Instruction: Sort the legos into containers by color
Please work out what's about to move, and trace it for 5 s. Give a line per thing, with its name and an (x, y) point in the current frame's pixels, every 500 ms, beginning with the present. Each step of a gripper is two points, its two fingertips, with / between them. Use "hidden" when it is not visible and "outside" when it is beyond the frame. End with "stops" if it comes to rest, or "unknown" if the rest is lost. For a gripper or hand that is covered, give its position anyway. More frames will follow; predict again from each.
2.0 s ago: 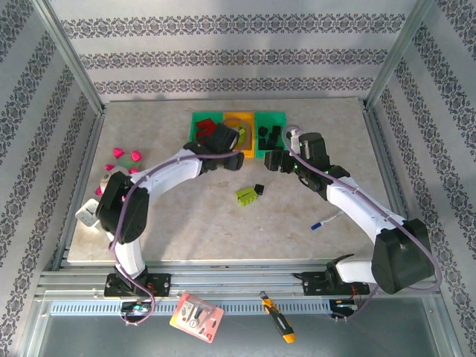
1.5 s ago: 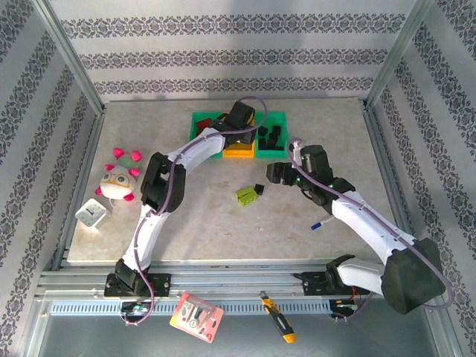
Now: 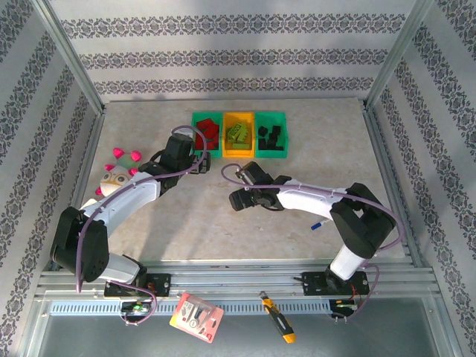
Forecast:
lime green lego brick: hidden hidden (245, 208) (247, 209) (247, 201) (245, 180) (242, 158) (241, 145) stops
lime green lego brick: hidden hidden hidden hidden (242, 191) (242, 191) (242, 191) (243, 191) (244, 190) (245, 189) (245, 182)
robot's left gripper: (177, 155)/(204, 157) (177, 155)/(203, 157) (177, 157)/(203, 159) (177, 158)/(203, 160) (177, 159)/(204, 161) (178, 159)/(204, 161) (181, 167)/(207, 170) (203, 177)/(226, 187) (216, 181)/(236, 196) (238, 181)/(250, 193) (242, 188)/(245, 190)
robot's right gripper: (236, 201)/(255, 193) (235, 198)/(254, 190) (238, 204)/(253, 197) (239, 205)/(254, 198) (243, 205)/(252, 201) (245, 204)/(250, 201) (240, 157)/(246, 155) (235, 125)/(241, 124) (235, 124)/(253, 121) (270, 144)/(290, 144) (278, 146)/(298, 148)

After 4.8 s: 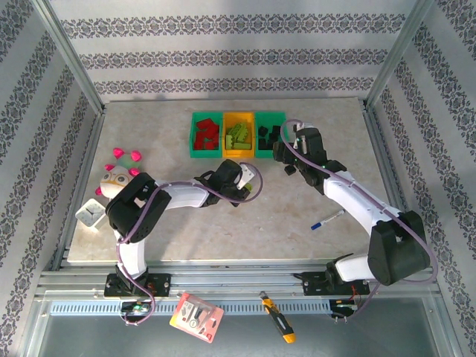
lime green lego brick: (245, 189) (245, 170) (242, 133) stops
black lego brick: (290, 170) (290, 170) (290, 170) (290, 170) (290, 170) (290, 170) hidden hidden hidden hidden (273, 137)
robot's left gripper: (243, 189)/(246, 192) (242, 168)/(245, 171) (239, 120)/(243, 122) (239, 118)/(249, 122) (228, 124)/(248, 138) (228, 166)/(245, 185) (223, 169)/(241, 188) (224, 167)/(242, 187) (230, 161)/(249, 178) (233, 157)/(252, 173) (194, 151)/(218, 162)
robot's right gripper: (278, 146)/(298, 148) (279, 145)/(299, 147) (280, 151)/(301, 152) (281, 153)/(303, 154) (282, 164)/(303, 163) (281, 167)/(297, 160) (285, 170)/(292, 166) (289, 168)/(294, 167) (278, 129)/(283, 129) (265, 121)/(280, 122) (282, 134)/(308, 133)

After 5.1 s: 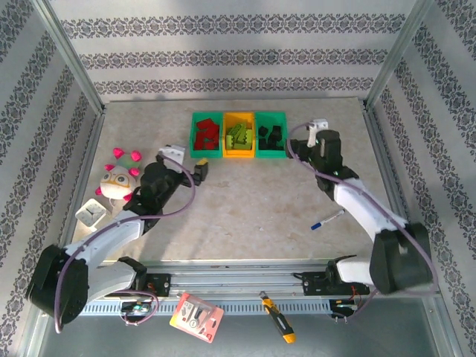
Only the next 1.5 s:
robot's left gripper: (178, 151)/(204, 159) (139, 173)/(165, 174) (142, 167)/(167, 168) (142, 166)/(167, 167)
robot's right gripper: (292, 139)/(318, 138) (317, 168)/(342, 171) (309, 161)/(334, 162) (309, 158)/(335, 159)

